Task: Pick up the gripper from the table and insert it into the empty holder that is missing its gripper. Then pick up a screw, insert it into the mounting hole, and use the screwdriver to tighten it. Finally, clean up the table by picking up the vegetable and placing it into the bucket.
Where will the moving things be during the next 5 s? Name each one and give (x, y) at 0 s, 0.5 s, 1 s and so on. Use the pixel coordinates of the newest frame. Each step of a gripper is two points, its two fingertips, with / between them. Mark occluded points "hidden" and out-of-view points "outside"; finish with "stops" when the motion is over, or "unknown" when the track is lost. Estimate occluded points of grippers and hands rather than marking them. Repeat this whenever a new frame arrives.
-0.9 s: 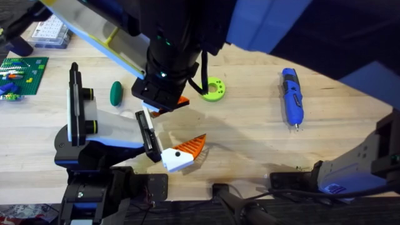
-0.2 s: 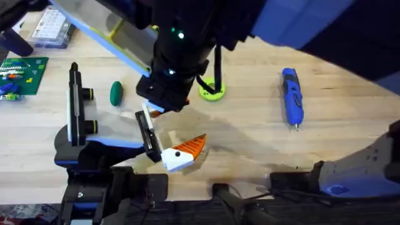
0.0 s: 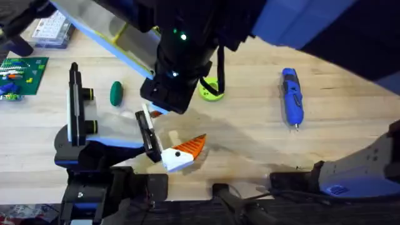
right gripper: (161, 111)/(165, 102) (161, 111)/(164, 102) (161, 111)/(164, 102) (161, 112)/(164, 103) (160, 112)/(164, 103) (159, 112)/(163, 103) (160, 112)/(164, 101) (159, 115)/(167, 96) (157, 120)/(168, 92) (156, 124)/(170, 88) (156, 124)/(170, 88)

